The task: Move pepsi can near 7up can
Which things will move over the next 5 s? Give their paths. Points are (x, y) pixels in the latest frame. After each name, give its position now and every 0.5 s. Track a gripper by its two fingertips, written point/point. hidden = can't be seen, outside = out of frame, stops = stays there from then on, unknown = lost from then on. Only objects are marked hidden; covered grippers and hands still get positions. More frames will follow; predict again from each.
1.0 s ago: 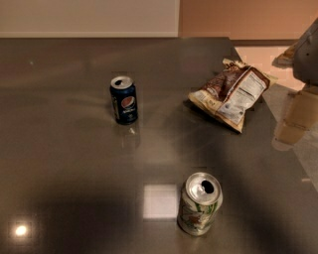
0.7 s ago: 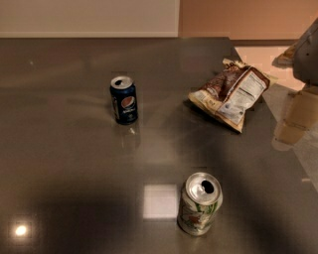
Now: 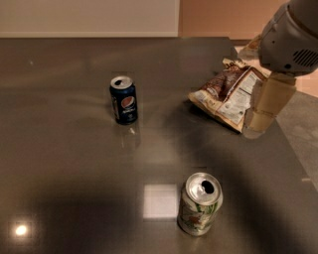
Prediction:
blue pepsi can: (124, 100) (124, 100) (124, 100) (124, 100) (124, 100) (124, 100) (124, 100) (124, 100) (125, 99) (136, 97) (152, 102)
robot gripper: (252, 134)/(240, 55) (202, 126)/(195, 54) (157, 119)/(156, 54) (135, 117)/(137, 59) (114, 116)/(118, 63) (118, 111)/(120, 68) (122, 106)/(122, 73) (125, 103)/(124, 78) (126, 101)/(124, 82) (139, 100)/(137, 80) (155, 105)/(154, 83)

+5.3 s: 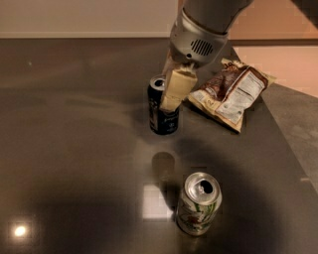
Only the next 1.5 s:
blue pepsi can: (163, 105) (169, 129) (176, 154) (174, 164)
robot gripper: (166, 109)/(165, 85) (172, 135)/(170, 110) (178, 162)/(176, 135) (176, 172)/(175, 144)

